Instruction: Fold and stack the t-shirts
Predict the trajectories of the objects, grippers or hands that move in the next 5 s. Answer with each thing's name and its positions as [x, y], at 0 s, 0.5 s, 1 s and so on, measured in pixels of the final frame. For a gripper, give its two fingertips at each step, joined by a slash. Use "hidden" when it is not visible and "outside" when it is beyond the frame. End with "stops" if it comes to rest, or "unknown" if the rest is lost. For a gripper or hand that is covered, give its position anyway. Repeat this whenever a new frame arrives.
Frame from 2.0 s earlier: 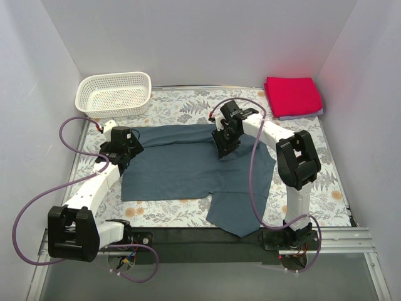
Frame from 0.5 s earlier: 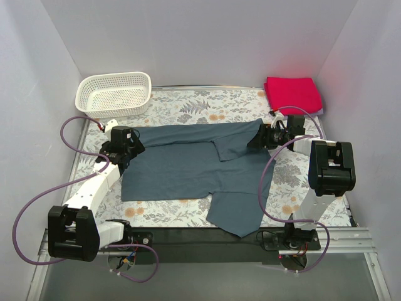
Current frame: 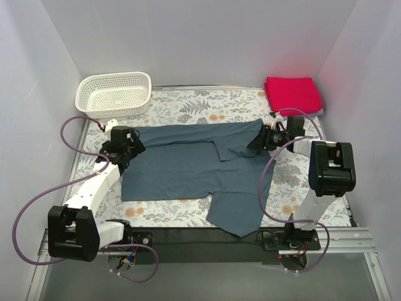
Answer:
robot's right gripper: [249, 145]/[254, 146] [250, 146]/[255, 147] [254, 153]/[259, 154] [257, 154]/[262, 156] [255, 157]/[256, 157] [257, 155]/[257, 155] [254, 163]/[260, 165] [224, 156]/[230, 154] [219, 158]/[224, 156] [220, 156]/[220, 156] [214, 152]/[215, 152]

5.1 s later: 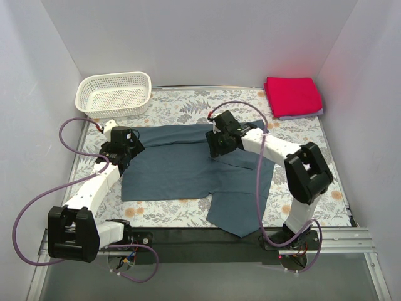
robot's left gripper: [131, 155]/[136, 141] [131, 148]/[132, 137] [134, 148]/[134, 141] [133, 144]/[133, 142] [130, 142]/[130, 141] [129, 144]/[129, 143] [127, 141]/[129, 132] [136, 123]/[137, 116] [139, 130]/[140, 124] [138, 133]/[139, 128] [139, 134]/[141, 122]
robot's right gripper: [213, 154]/[221, 151] [252, 146]/[260, 147] [254, 141]/[261, 142] [256, 140]/[262, 142] [257, 142]/[258, 142] [264, 143]/[264, 143] [265, 130]/[270, 132] [263, 118]/[268, 121] [261, 122]/[263, 123] [266, 125]/[266, 125] [266, 119]/[271, 123]

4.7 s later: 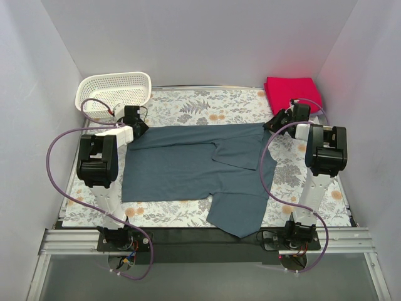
blue-grey t-shirt: [205, 171] [205, 171] [205, 171] [205, 171] [205, 171] [205, 171] [205, 171] [205, 171] [205, 171] [207, 169] [207, 162]
robot's left gripper: [139, 134]/[141, 126] [132, 126]/[135, 112] [125, 170]/[125, 152] [124, 192]/[121, 175] [127, 200]/[125, 189] [126, 195]/[126, 190] [127, 190]/[127, 190] [127, 186]/[127, 186] [127, 185]/[127, 185] [126, 185]/[126, 185] [123, 180]/[123, 180]
robot's right gripper: [265, 124]/[266, 125] [270, 120]/[278, 124] [272, 157]/[289, 164] [267, 169]/[284, 177] [267, 172]/[281, 178] [267, 174]/[281, 179] [266, 184]/[276, 188] [263, 191]/[273, 195] [261, 196]/[269, 199] [267, 197]/[267, 197] [268, 177]/[268, 177]

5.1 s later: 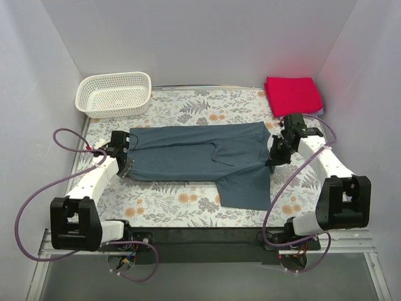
blue-grey t-shirt: [208, 160] [207, 156] [207, 156] [207, 156] [207, 156] [207, 156] [206, 154] [204, 152] stops
robot's left gripper: [126, 169]/[126, 169] [128, 167]/[128, 167] [128, 165]/[128, 165] [128, 163]/[128, 162] [122, 160]/[122, 142] [119, 168]/[122, 147] [123, 168]/[128, 147] stops
robot's right gripper: [267, 164]/[267, 164] [266, 157]/[266, 157] [267, 159]/[267, 159] [266, 159]/[266, 159] [269, 151]/[276, 154] [261, 186]/[269, 188] [259, 195]/[268, 196] [260, 193]/[260, 193] [253, 147]/[253, 147] [246, 126]/[246, 126] [244, 123]/[244, 123]

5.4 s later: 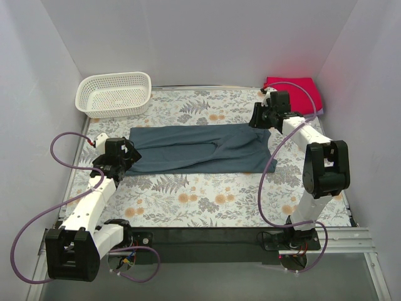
robot's left gripper: [125, 170]/[130, 149] [125, 170]/[130, 149] [125, 170]/[130, 149] [125, 170]/[130, 149] [125, 170]/[130, 149] [125, 169]/[130, 149] [125, 170]/[130, 149] [126, 170]/[131, 149] [131, 171]/[135, 151] [134, 170]/[136, 150] [130, 166]/[133, 146]
robot's right gripper: [249, 123]/[254, 123] [229, 128]/[236, 126] [216, 142]/[222, 140] [218, 140]/[219, 140] [216, 132]/[216, 132] [213, 133]/[213, 133] [209, 130]/[209, 130] [205, 133]/[208, 131] [199, 153]/[206, 147] [204, 162]/[210, 155] [198, 165]/[203, 155]

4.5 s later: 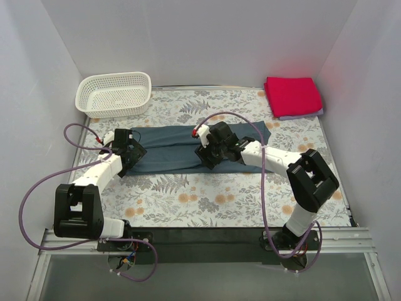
robot's left gripper: [134, 170]/[136, 150] [130, 166]/[132, 146] [131, 170]/[135, 150] [144, 175]/[150, 157] [150, 165]/[150, 147] [151, 165]/[150, 148] [147, 165]/[147, 148] [145, 150]/[145, 133] [139, 154]/[140, 136] [137, 168]/[139, 152] [137, 176]/[136, 159]
robot's right gripper: [203, 163]/[209, 155] [198, 164]/[203, 155] [199, 147]/[206, 139] [199, 144]/[207, 137] [199, 145]/[206, 138] [200, 146]/[207, 139] [202, 148]/[209, 141] [204, 146]/[211, 139] [231, 131]/[241, 128] [263, 165]/[266, 166] [279, 169]/[281, 171]

